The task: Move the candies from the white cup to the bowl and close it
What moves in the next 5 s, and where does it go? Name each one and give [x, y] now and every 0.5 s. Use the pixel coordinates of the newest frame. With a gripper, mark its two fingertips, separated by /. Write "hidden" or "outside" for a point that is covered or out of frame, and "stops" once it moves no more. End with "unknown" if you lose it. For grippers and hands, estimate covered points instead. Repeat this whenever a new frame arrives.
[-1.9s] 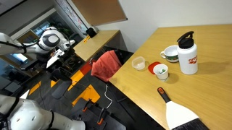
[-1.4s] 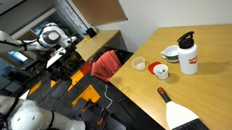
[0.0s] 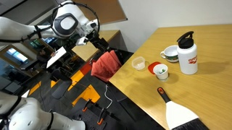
white paper cup: [161, 72] [161, 72] [161, 72] [161, 72] [161, 72] [161, 72] [161, 72] [161, 72] [161, 71] [158, 68] [146, 59]
green and white candies: [162, 71] [162, 71] [162, 71] [162, 71] [162, 71] [162, 71] [162, 71] [162, 71] [161, 70] [158, 66] [146, 58]
gripper: [110, 51]/[104, 51] [128, 50]/[120, 50] [146, 57]/[136, 57] [149, 58]/[138, 57] [154, 63]/[143, 62] [157, 67]/[147, 65] [158, 68]/[148, 66] [159, 69]/[151, 67] [157, 68]/[155, 68] [156, 66]/[156, 66] [143, 57]/[143, 57]

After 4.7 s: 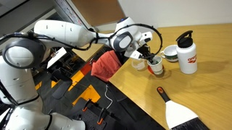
white paper cup: [156, 65] [138, 55] [123, 53] [121, 54] [122, 53] [124, 52] [124, 53] [124, 55] [125, 56] [126, 56] [128, 55]
green and white candies: [155, 63] [137, 53] [122, 52] [121, 53] [120, 53] hidden hidden hidden hidden hidden hidden
gripper: [152, 62]/[152, 62] [135, 53]/[135, 53] [120, 51]/[120, 51] [118, 52]/[118, 52] [119, 52]/[119, 52] [119, 49]/[119, 49] [120, 52]/[120, 52] [120, 52]/[120, 52] [123, 54]/[123, 53] [126, 53]/[126, 53] [126, 52]/[126, 52]

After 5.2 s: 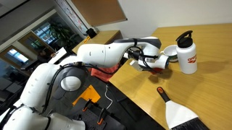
white paper cup: [129, 56] hidden hidden hidden [127, 54] [126, 52] [123, 48] [117, 49] [118, 52] [121, 59] [121, 62]
gripper: [126, 52]/[125, 52] [125, 52]/[125, 52] [127, 53]/[126, 53] [128, 53]/[128, 53] [128, 52]/[128, 52] [126, 50]/[126, 50] [121, 46]/[121, 46] [115, 47]/[115, 47] [115, 52]/[115, 52] [118, 59]/[118, 59] [120, 70]/[120, 70]

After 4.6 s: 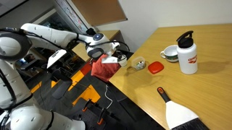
white paper cup: [122, 60] [121, 62] [120, 65] [119, 67] [120, 68] stops
gripper: [119, 61]/[119, 61] [120, 71]/[120, 71] [117, 69]/[117, 69] [115, 66]/[115, 66] [117, 68]/[116, 68] [119, 66]/[114, 68] [116, 60]/[109, 63] [127, 50]/[118, 50] [145, 57]/[135, 52] [149, 60]/[139, 55] [155, 59]/[145, 54]

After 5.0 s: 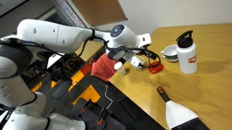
red plastic lid: [156, 68] [156, 68] [156, 68] [156, 68] [156, 68] [156, 68] [156, 68] [156, 68] [156, 68] [156, 66] [152, 58]
gripper: [155, 59]/[145, 54] [160, 63]/[150, 59] [162, 66]/[153, 62] [162, 67]/[153, 63] [163, 69]/[153, 65] [164, 71]/[155, 66] [163, 71]/[157, 67] [163, 71]/[159, 68] [163, 69]/[160, 68] [162, 67]/[159, 66] [159, 59]/[156, 58]

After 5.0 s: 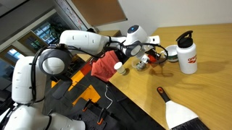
red plastic lid: [152, 58] [147, 54] [141, 54] [136, 55] [134, 56] [134, 57] [134, 59] [135, 61] stops
gripper: [159, 59]/[156, 58] [154, 54]/[151, 53] [147, 54]/[145, 52] [141, 56]/[139, 55] [141, 57]/[139, 56] [139, 59]/[137, 57] [139, 61]/[137, 59] [140, 63]/[138, 62] stops

